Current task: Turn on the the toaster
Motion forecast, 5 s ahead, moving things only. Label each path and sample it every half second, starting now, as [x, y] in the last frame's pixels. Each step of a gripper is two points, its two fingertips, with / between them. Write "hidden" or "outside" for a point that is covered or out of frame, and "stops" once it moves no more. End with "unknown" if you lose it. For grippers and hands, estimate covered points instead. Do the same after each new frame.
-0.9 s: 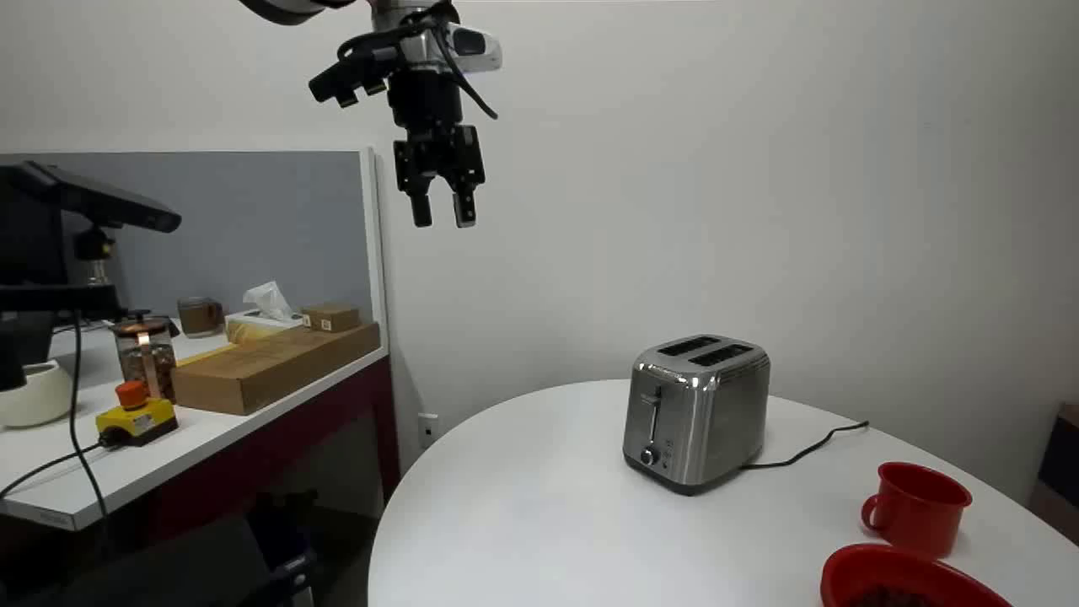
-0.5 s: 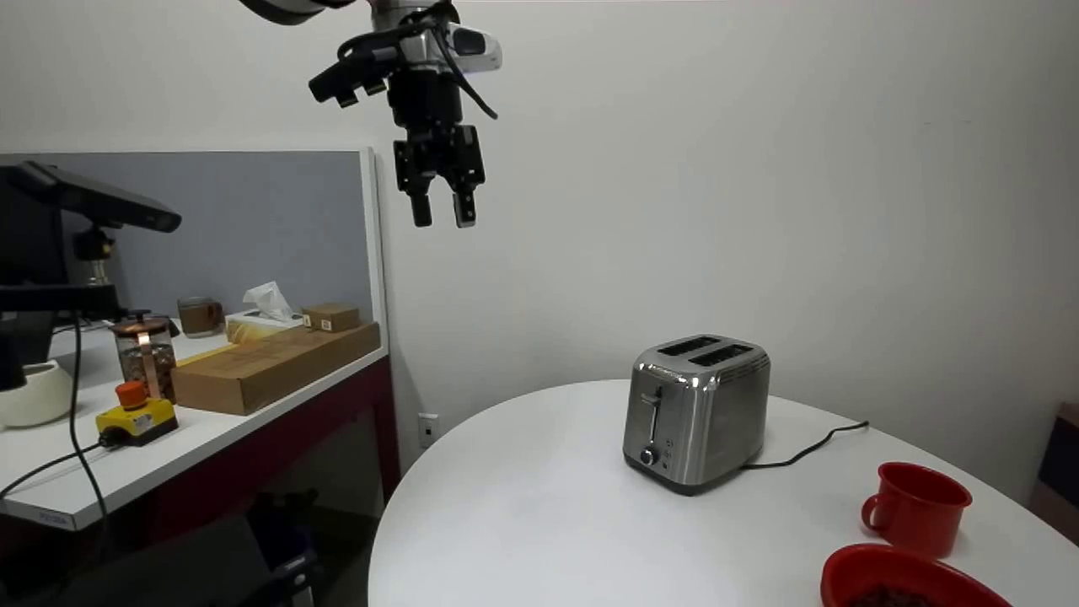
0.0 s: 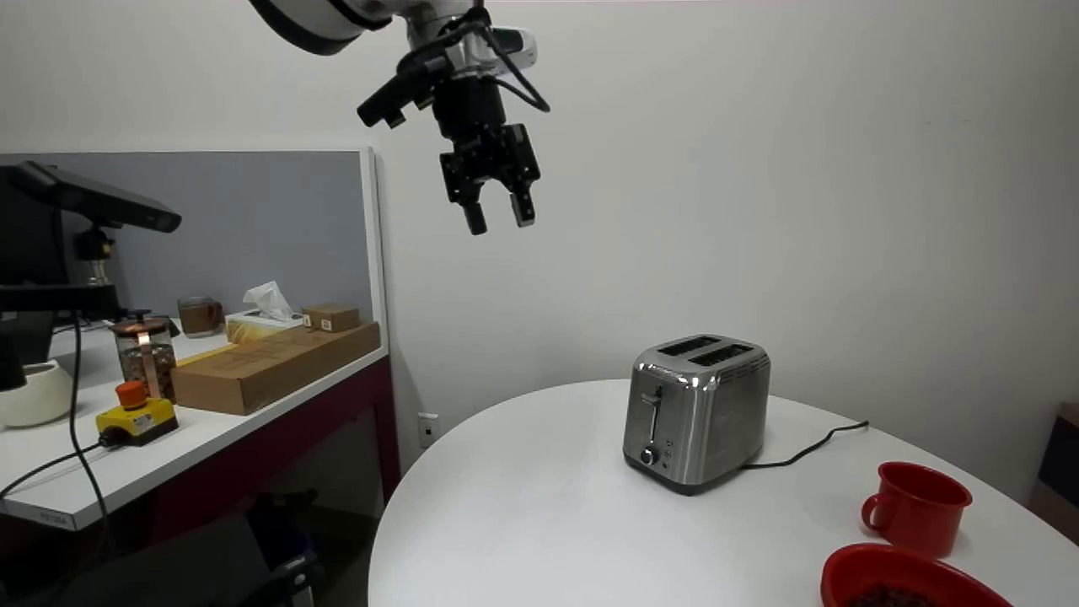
toaster lever: [649, 400] [649, 400] [649, 400] [649, 400] [649, 400] [649, 408] [649, 424] [648, 432] stops
gripper: [530, 225]/[486, 233] [635, 251]/[591, 264] [652, 308]/[632, 313] [653, 345]/[652, 345] [647, 379]/[647, 379] [657, 404]/[656, 404] [654, 423]/[653, 423] [648, 434]/[647, 434] [637, 436]/[621, 431] [637, 396]/[602, 386] [600, 335]/[558, 328]

